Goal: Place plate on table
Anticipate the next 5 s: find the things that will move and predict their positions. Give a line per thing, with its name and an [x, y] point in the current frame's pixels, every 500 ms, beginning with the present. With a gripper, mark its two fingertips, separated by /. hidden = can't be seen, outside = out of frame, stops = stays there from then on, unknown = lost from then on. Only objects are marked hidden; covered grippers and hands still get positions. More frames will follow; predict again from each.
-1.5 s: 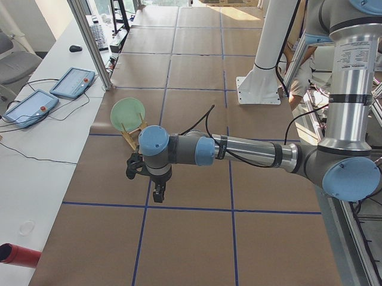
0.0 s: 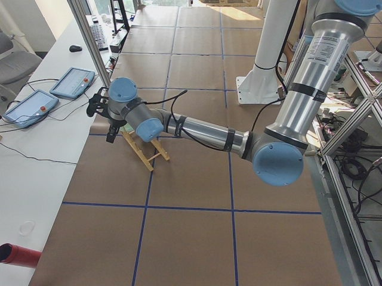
light green plate: [128, 114] [128, 114] [128, 114] [128, 114] [125, 111] [127, 97] [146, 92] [173, 94] [186, 103] [189, 108] [189, 108]
black robot gripper: [110, 142]/[112, 139] [117, 128]/[119, 125] [124, 115]/[125, 112] [129, 114]/[130, 111] [127, 108]/[128, 106] [127, 89]/[129, 87] [143, 81]/[145, 79] [167, 84]/[169, 83] [180, 93]/[182, 91] [172, 98]/[172, 96] [155, 101]/[154, 98]

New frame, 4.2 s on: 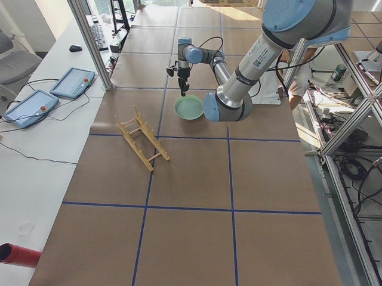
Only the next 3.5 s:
black robot gripper: [183, 97]/[184, 94] [166, 99]/[166, 96] [150, 102]/[148, 99] [126, 146]/[121, 142] [132, 177]/[128, 173] [147, 202]/[145, 197] [156, 215]/[156, 211] [155, 212]/[155, 207]

